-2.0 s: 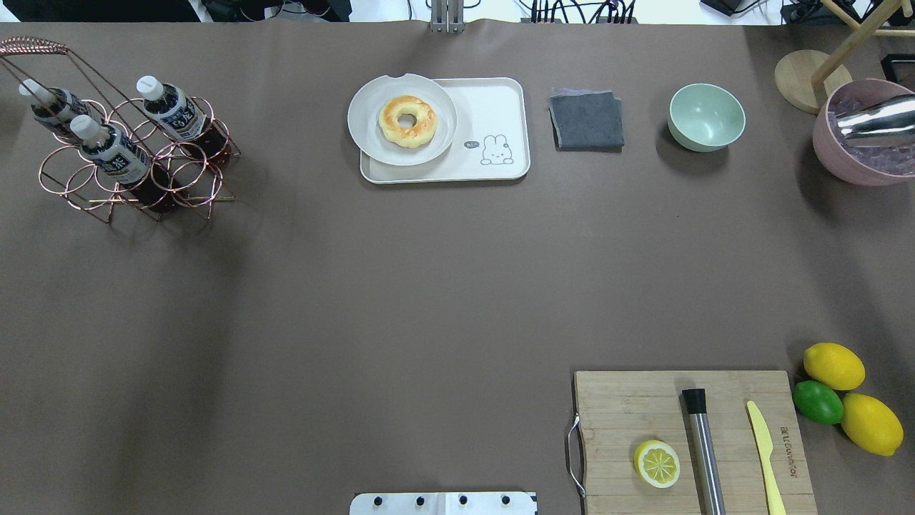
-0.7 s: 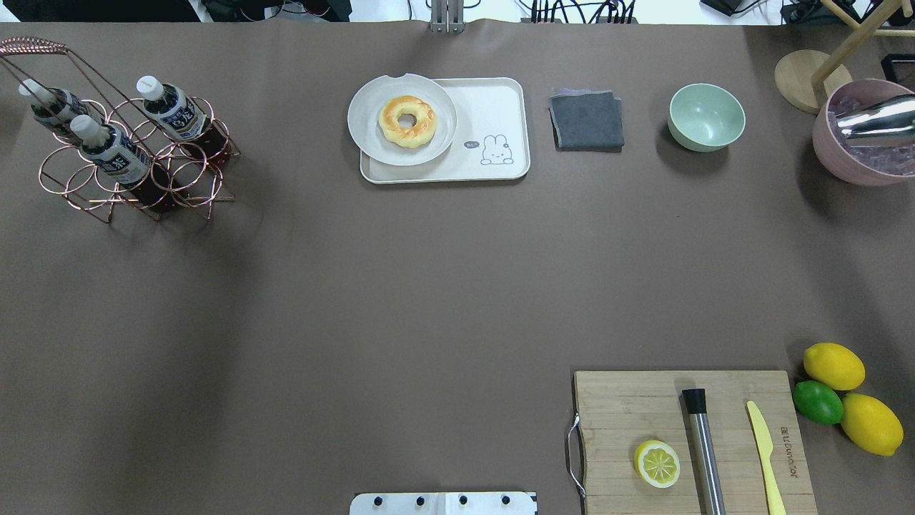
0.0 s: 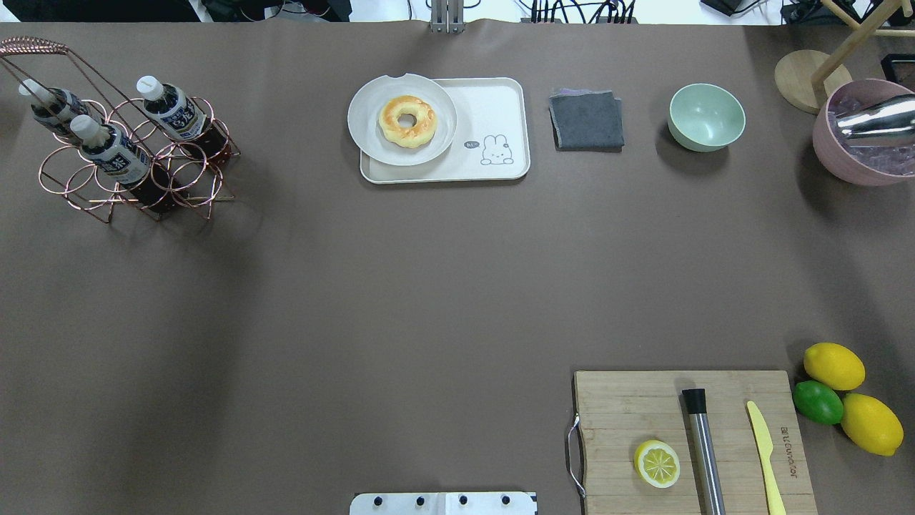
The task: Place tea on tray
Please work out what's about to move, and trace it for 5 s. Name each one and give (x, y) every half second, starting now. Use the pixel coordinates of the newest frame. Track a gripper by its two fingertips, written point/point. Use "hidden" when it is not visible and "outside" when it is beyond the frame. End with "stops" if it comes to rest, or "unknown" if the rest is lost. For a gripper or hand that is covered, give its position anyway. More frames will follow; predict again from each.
robot's left gripper: outside outside outside outside outside outside outside/(11, 148) (28, 121)/(80, 126) (56, 116)/(105, 122) (71, 119)/(112, 124) (77, 120)/(109, 125)

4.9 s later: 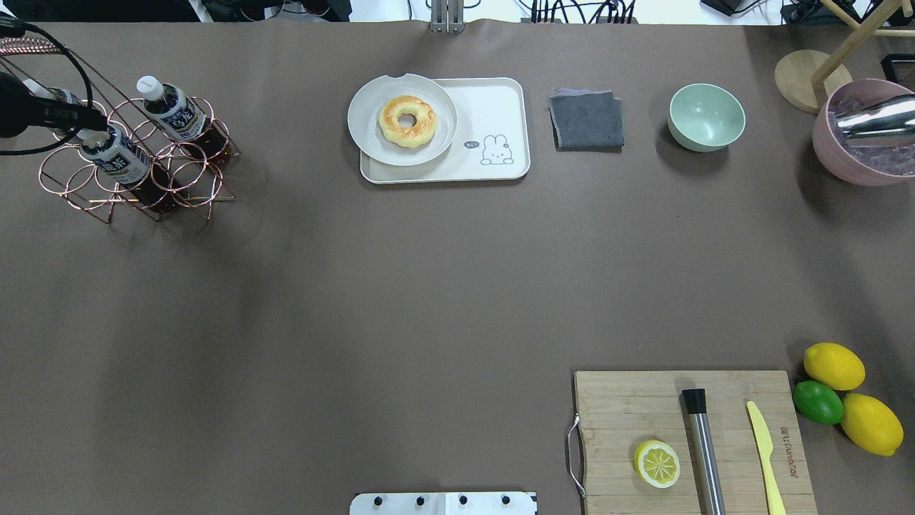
tea bottle with white cap: (126, 163) (126, 163) (102, 141) (122, 127) (276, 182) (390, 229) (421, 263) (438, 289) (440, 297) stops
robot's left gripper: (76, 119)/(108, 124) (87, 123)/(107, 126) (59, 90)/(82, 94) (65, 59)/(92, 62) (229, 122)/(255, 120) (368, 185)/(393, 182) (411, 233)/(435, 231) (424, 251)/(447, 249) (422, 258)/(447, 255) (382, 249)/(444, 245) (281, 216)/(346, 214)
robot's right gripper: outside outside outside outside outside outside outside outside outside (909, 180)/outside (752, 186)/(812, 185)

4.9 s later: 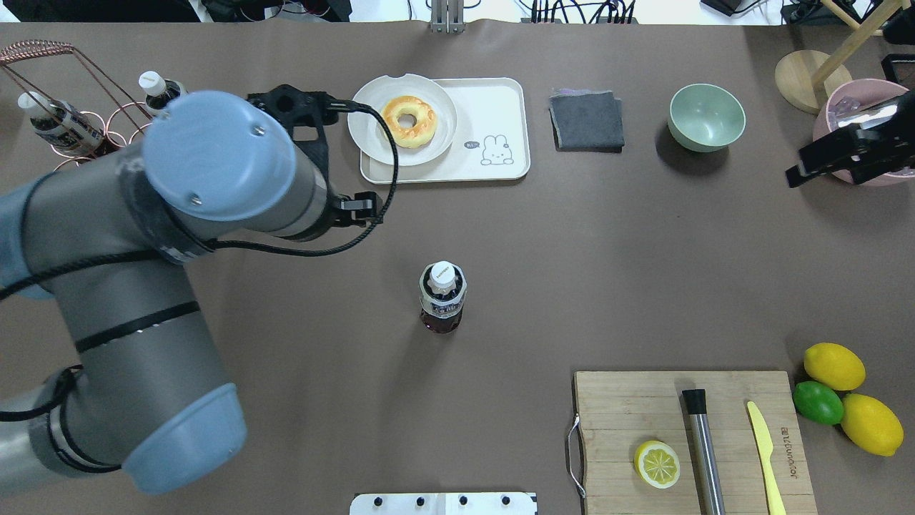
tea bottle with white cap: (442, 296) (439, 297) (439, 298) (439, 298) (439, 297) (439, 296) (438, 292) (446, 248) (471, 138) (485, 97) (487, 95)
robot's left gripper: (299, 222)/(364, 220) (195, 200)/(257, 201) (123, 197)/(181, 200) (99, 205)/(156, 209) (89, 212)/(146, 216) (90, 211)/(147, 215) (90, 211)/(147, 215) (76, 206)/(133, 209) outside/(35, 205) outside outside
robot's right gripper: (785, 181)/(844, 178) (579, 237)/(647, 244) (437, 297)/(514, 304) (402, 299)/(469, 301) (406, 291)/(463, 291) (408, 282)/(461, 281) (417, 280)/(445, 279) (429, 237)/(454, 237) (453, 128)/(477, 129) (470, 64)/(492, 65) (471, 60)/(492, 61)

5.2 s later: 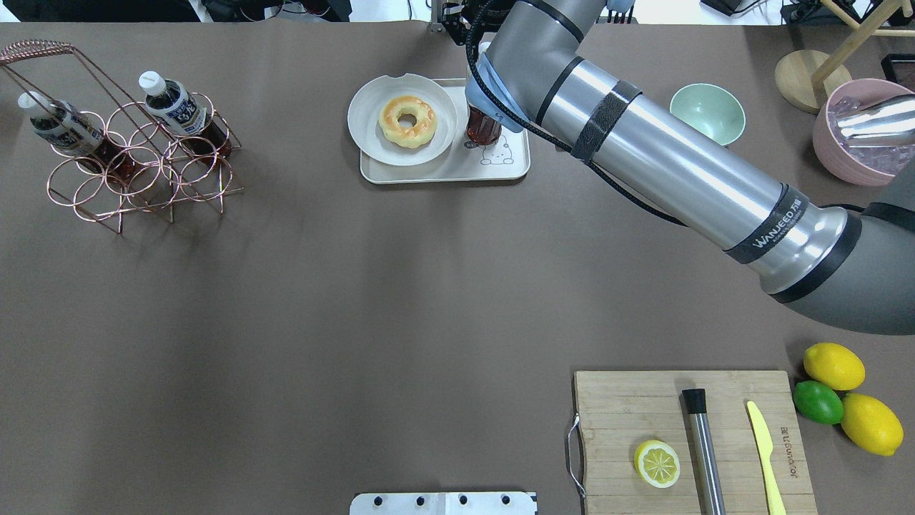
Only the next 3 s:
robot's right gripper: (471, 60)/(492, 61) (459, 63)/(498, 65) (480, 43)/(540, 47) (637, 45)/(700, 43) (827, 109)/(882, 95) outside outside

